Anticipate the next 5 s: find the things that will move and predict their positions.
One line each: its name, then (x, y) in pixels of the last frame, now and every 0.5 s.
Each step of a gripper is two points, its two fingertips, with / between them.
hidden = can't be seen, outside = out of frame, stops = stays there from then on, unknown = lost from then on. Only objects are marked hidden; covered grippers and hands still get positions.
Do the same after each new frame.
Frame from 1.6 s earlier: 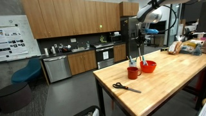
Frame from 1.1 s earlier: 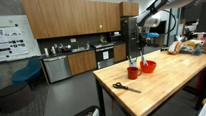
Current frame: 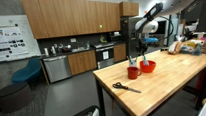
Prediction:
white and teal marker: (131, 61) (131, 61) (131, 61) (131, 61) (131, 61) (132, 61) (133, 60) (133, 59) (134, 54) (135, 52) (137, 52)
dark blue pen: (130, 62) (130, 62) (130, 62) (130, 62) (130, 62) (132, 62) (135, 62) (137, 62) stops
gripper: (143, 56)/(140, 57) (140, 52)/(134, 53) (137, 53)/(131, 54) (135, 54)/(129, 55) (135, 56)/(129, 56) (134, 58)/(130, 58) (132, 58)/(132, 58) (132, 56)/(132, 57) (132, 50)/(132, 50) (134, 46)/(133, 46) (137, 46)/(136, 46)

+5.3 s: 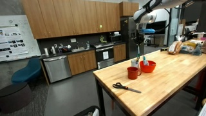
white and teal marker: (139, 52) (139, 52) (140, 52) (141, 53) (142, 54) (143, 55) (144, 57) (144, 59) (144, 61) stops
gripper: (138, 48)/(138, 48) (140, 50)/(139, 50) (141, 50)/(140, 50) (141, 48)/(140, 48) (142, 50)/(141, 50) (143, 52)/(142, 52) (143, 54)/(143, 54) (144, 56)/(142, 56) (144, 55)/(139, 55) (142, 55)/(135, 54) (140, 55)/(134, 54)

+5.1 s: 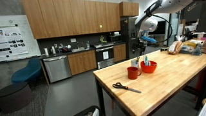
gripper: (140, 56)/(134, 54) (138, 58)/(134, 56) (137, 58)/(136, 58) (138, 59)/(136, 58) (140, 59)/(134, 57) (140, 59)/(134, 57) (138, 59)/(134, 58) (136, 59)/(135, 59) (135, 56)/(135, 56) (138, 49)/(138, 49) (140, 47)/(139, 47)

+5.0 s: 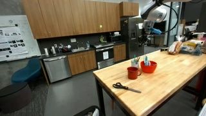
green pen: (135, 61) (135, 61) (135, 61) (135, 61) (135, 60) (134, 59) (135, 55) (138, 53) (142, 51) (143, 54) (144, 58)
gripper: (140, 47)/(139, 47) (139, 53)/(135, 52) (137, 55)/(133, 55) (136, 58)/(131, 57) (134, 59)/(132, 59) (133, 58)/(132, 58) (133, 51)/(132, 51) (136, 46)/(136, 46) (140, 46)/(140, 46) (141, 51)/(141, 51) (143, 53)/(142, 53)

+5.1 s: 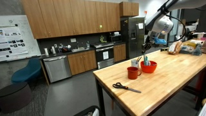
gripper: (143, 54)/(142, 54) (144, 57)/(142, 57) (143, 56)/(139, 55) (144, 52)/(138, 52) (142, 50)/(136, 50) (142, 55)/(135, 54) (143, 58)/(136, 56) (143, 59)/(136, 56) (143, 60)/(135, 57) (140, 61)/(135, 59) (137, 60)/(137, 60)

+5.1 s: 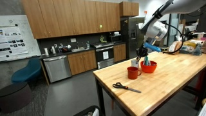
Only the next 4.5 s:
dark blue pen: (137, 62) (137, 62) (137, 62) (137, 62) (137, 62) (136, 62) (136, 60) (138, 55) (141, 51) (146, 53)
yellow pencil: (136, 62) (136, 62) (136, 62) (136, 62) (136, 62) (135, 61) (131, 60) stops
gripper: (137, 60)/(137, 60) (138, 59)/(136, 59) (141, 60)/(135, 58) (142, 61)/(134, 58) (139, 61)/(134, 59) (137, 61)/(136, 60) (137, 59)/(136, 58) (139, 54)/(139, 53) (143, 49)/(142, 49) (149, 49)/(149, 49)

